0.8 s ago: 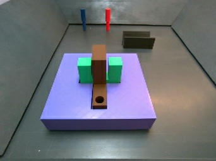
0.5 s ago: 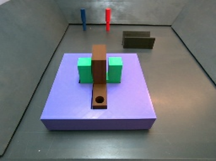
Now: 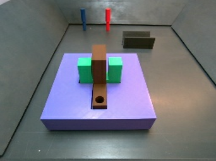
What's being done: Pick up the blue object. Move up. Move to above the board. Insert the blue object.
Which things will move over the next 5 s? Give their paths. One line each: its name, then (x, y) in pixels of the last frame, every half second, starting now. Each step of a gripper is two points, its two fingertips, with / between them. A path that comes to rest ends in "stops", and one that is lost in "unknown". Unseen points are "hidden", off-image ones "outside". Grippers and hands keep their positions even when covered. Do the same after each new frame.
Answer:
gripper: outside outside (87, 3)/(68, 2) (88, 5)/(69, 4) (89, 9)/(71, 8) (90, 11)/(73, 10) (90, 14)/(73, 13) (87, 14)/(76, 13) (85, 14)/(77, 13) stops

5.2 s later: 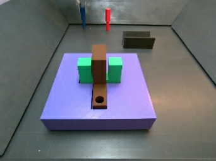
blue peg: (83, 17) hidden hidden hidden hidden hidden (99, 6) (96, 29) (95, 53) (97, 68) (99, 81)
gripper: (87, 11)/(79, 11) outside outside outside outside outside outside (109, 14)/(83, 14) (105, 44)/(79, 44) (110, 65)/(88, 65) (107, 74)/(86, 74)

